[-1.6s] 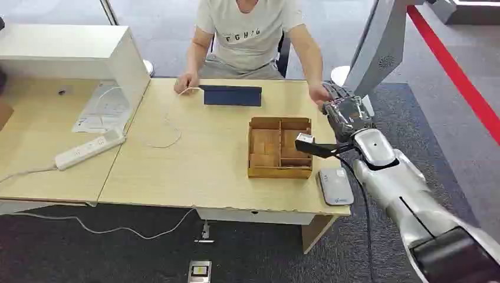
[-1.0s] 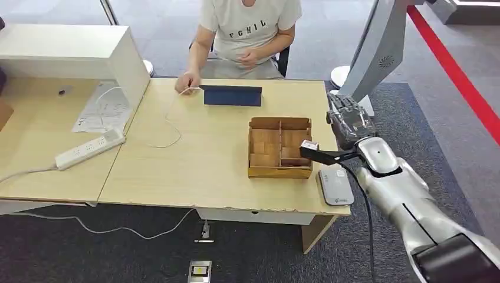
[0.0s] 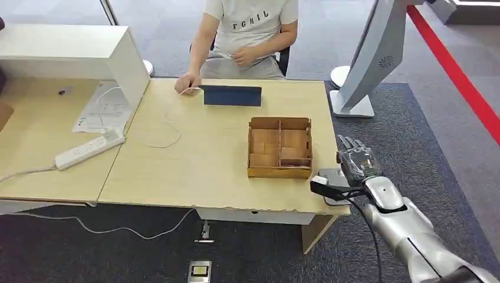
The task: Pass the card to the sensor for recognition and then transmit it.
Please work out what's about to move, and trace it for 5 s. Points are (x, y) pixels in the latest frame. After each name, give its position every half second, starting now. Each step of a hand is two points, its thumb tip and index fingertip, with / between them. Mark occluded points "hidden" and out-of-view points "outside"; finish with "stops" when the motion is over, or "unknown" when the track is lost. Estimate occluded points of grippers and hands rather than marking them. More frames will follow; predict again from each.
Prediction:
small white printed card: (230, 55) (229, 56) (228, 56) (233, 53) (240, 49) (246, 45) (278, 58) hidden hidden hidden (277, 93)
robot hand: (338, 158)/(338, 135) (332, 164)/(331, 142) (325, 169)/(323, 148) (318, 152)/(316, 129) (311, 128)/(309, 103) (304, 105)/(302, 77) (288, 100)/(283, 72) (283, 102)/(278, 75) (298, 103)/(293, 78) (328, 104)/(323, 79) (359, 104)/(353, 80)
human hand on the right: (233, 55)/(234, 60) (232, 54)/(233, 60) (231, 54)/(232, 59) (236, 51)/(237, 56) (242, 46)/(242, 51) (248, 42)/(248, 47) (274, 62)/(279, 70) (278, 86)/(286, 94) (281, 88)/(288, 100) (280, 88)/(287, 97) (278, 88)/(286, 94)

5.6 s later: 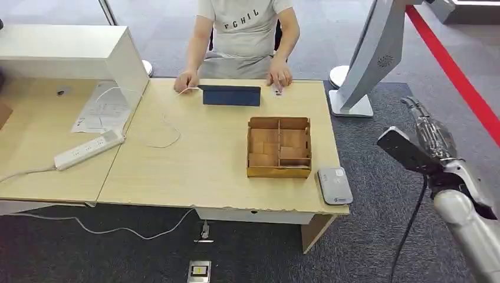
robot hand: (414, 130)/(401, 99) (366, 130)/(349, 99) (295, 142)/(278, 113) (283, 152)/(267, 126) (292, 152)/(277, 126) (298, 153)/(284, 127) (304, 154)/(290, 128) (307, 156)/(294, 131) (306, 158)/(294, 135) (306, 161)/(293, 140) (306, 162)/(294, 141)
human hand on the right: (268, 84)/(280, 90) (268, 90)/(277, 102) stops

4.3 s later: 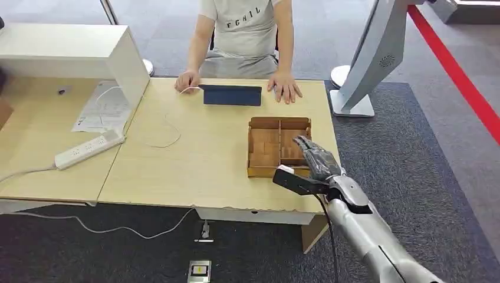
thin white card: hidden hidden hidden hidden hidden hidden hidden (277, 127) (270, 92) (278, 91) (284, 93)
robot hand: (305, 160)/(293, 139) (306, 161)/(294, 140) (306, 162)/(295, 141) (301, 165)/(295, 148) (291, 169)/(293, 158) (286, 161)/(290, 153) (284, 145)/(284, 139) (282, 130)/(278, 125) (273, 91)/(267, 88) (280, 88)/(277, 83) (285, 93)/(280, 89)
human hand on the right: (268, 90)/(278, 102) (268, 90)/(278, 102) (268, 90)/(278, 102) (268, 90)/(278, 101) (268, 90)/(278, 101) (269, 88)/(279, 99) (272, 85)/(281, 96) (274, 82)/(283, 93) (276, 68)/(281, 77) (273, 76)/(265, 80) (279, 81)/(284, 88)

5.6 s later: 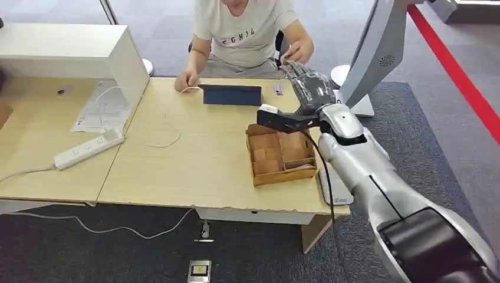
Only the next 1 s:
thin white card: (284, 65) (280, 87) (281, 90)
robot hand: (293, 84)/(280, 67) (365, 95)/(355, 77) (441, 213)/(434, 202)
human hand on the right: (282, 59)/(285, 64) (280, 83)/(281, 92) (281, 86)/(282, 95)

